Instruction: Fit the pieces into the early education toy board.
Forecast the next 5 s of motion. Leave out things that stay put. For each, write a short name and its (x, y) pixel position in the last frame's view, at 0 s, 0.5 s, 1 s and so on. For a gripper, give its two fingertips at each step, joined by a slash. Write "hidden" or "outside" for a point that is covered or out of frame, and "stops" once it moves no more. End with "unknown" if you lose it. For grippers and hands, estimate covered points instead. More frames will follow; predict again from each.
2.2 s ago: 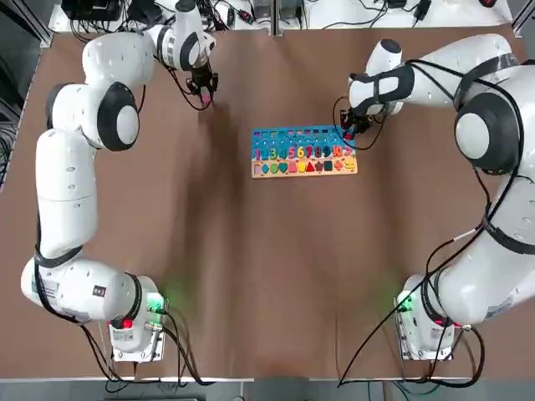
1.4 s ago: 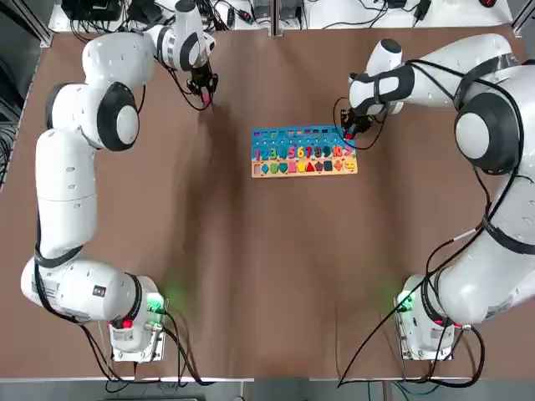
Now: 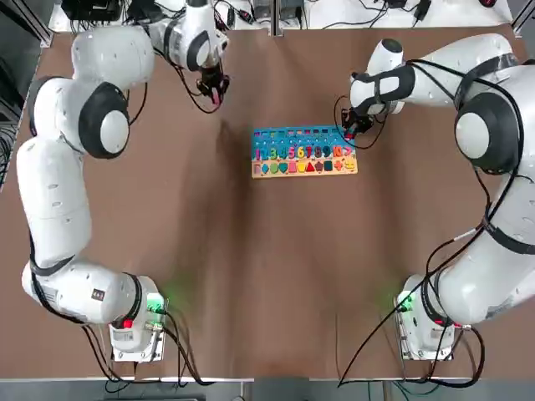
pink rectangular piece: (217, 98) (241, 122) (251, 143) (253, 151) (255, 160) stops
left gripper: (212, 99)/(221, 98) (237, 124)/(245, 122) (247, 145)/(255, 143) (249, 153)/(257, 151) (251, 161)/(259, 160) stops
right gripper: (345, 134)/(354, 136) (344, 135)/(352, 137) (344, 135)/(352, 137) (343, 135)/(353, 138) (342, 135)/(354, 138) (344, 131)/(358, 134) (357, 108)/(375, 112) (385, 84)/(408, 89) (436, 59)/(464, 63) (467, 50)/(497, 53) (469, 50)/(502, 49)

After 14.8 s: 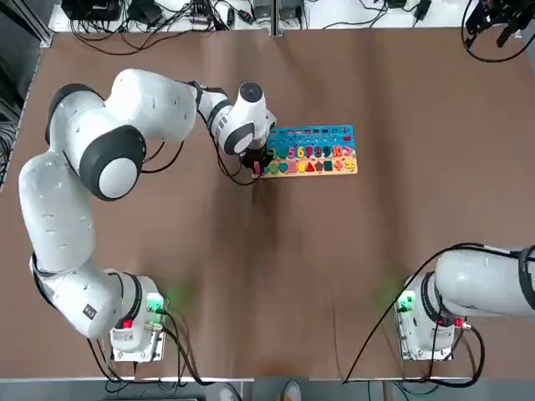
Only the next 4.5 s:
left gripper: (252, 169)/(261, 168) (253, 168)/(261, 167) (253, 168)/(262, 167) (252, 167)/(262, 166) (245, 151)/(258, 150) (210, 96)/(231, 94) (189, 63)/(215, 60) outside outside outside

